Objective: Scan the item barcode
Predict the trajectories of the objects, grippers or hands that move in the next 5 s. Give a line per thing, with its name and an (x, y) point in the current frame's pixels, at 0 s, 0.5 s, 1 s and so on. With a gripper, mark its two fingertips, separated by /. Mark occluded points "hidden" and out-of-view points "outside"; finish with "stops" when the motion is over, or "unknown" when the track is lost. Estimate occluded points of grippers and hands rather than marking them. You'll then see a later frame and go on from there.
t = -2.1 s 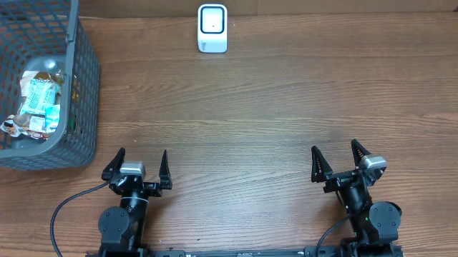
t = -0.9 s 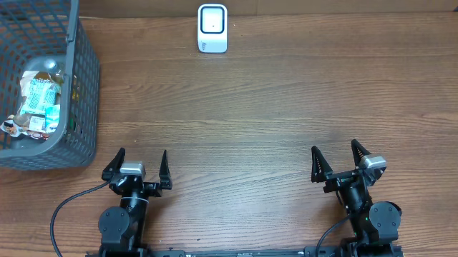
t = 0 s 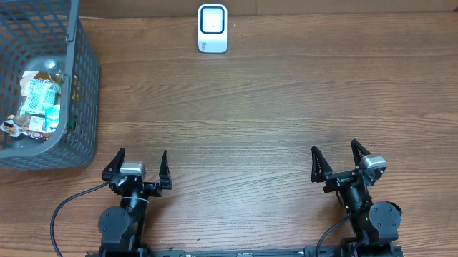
robot's left gripper: (125, 150)/(163, 152) (125, 150)/(163, 152) (125, 150)/(163, 152) (125, 150)/(163, 152) (125, 150)/(163, 152) (125, 150)/(163, 152) (125, 150)/(163, 152) (125, 150)/(163, 152) (126, 150)/(164, 152) (120, 137)/(162, 147) (16, 183)/(101, 208)

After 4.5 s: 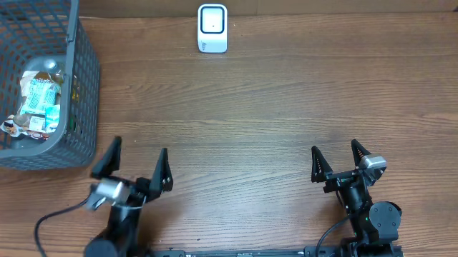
robot's left gripper: (120, 137)/(162, 147) (16, 183)/(101, 208) (91, 90)/(148, 104) (129, 106)/(170, 110) (116, 104)/(159, 101) (18, 45)/(71, 26) outside/(18, 51) (14, 74)/(52, 62) (46, 78)/(76, 70) (49, 76)/(74, 70) (53, 74)/(67, 71)

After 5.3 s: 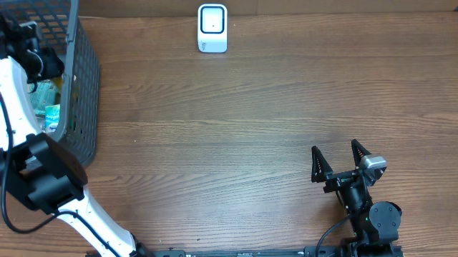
yellow bottle with silver cap: (53, 71) (2, 7) (99, 40) (196, 69) (261, 92) (297, 108) (302, 112) (304, 116) stops
robot's left gripper: (47, 70)/(60, 66) outside (82, 33)/(99, 30) (198, 57)/(212, 59) (278, 77)/(290, 79) (290, 95)/(302, 96) (298, 97)/(309, 98) (301, 100)/(312, 101) (299, 105)/(310, 105) (293, 106)/(314, 107) (288, 103)/(324, 107)

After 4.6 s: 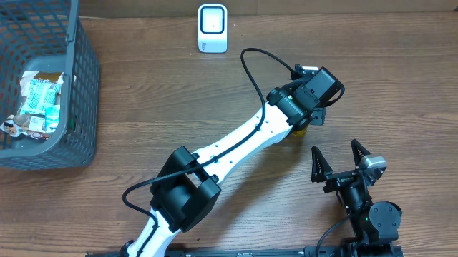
small teal tissue pack: (54, 118) (54, 118) (54, 118) hidden (54, 118) (54, 118) (54, 118) (54, 118) (53, 119) hidden (25, 92)
robot's left gripper: (291, 105)/(317, 107) (288, 99)/(325, 104) (209, 47)/(258, 49) (38, 93)/(91, 73) outside/(31, 82) (14, 123)/(50, 97) (42, 132)/(74, 111) (49, 131)/(80, 112) (60, 135)/(86, 118) (63, 133)/(82, 120) (18, 86)/(38, 70)

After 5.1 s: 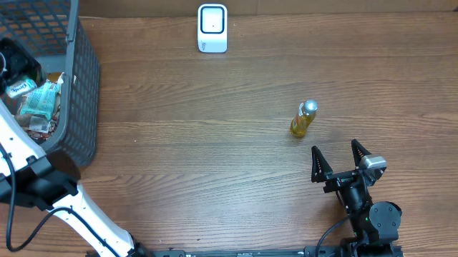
jar with green lid: (33, 75) (100, 56) (166, 67) (205, 114) (225, 128) (238, 130) (248, 131) (251, 133) stops
small teal tissue pack: (21, 87) (92, 155) (147, 210) (157, 224) (157, 224) hidden hidden hidden hidden (157, 224) (157, 224)
robot's left gripper: (17, 82)/(37, 65) (36, 49)/(61, 34) (163, 83)/(190, 80) (198, 114)/(221, 115) (216, 128)/(237, 129) (229, 130)/(250, 127) (240, 132)/(260, 130) (241, 136)/(262, 134) (233, 137)/(267, 135) (205, 112)/(243, 113) (193, 124)/(231, 130)

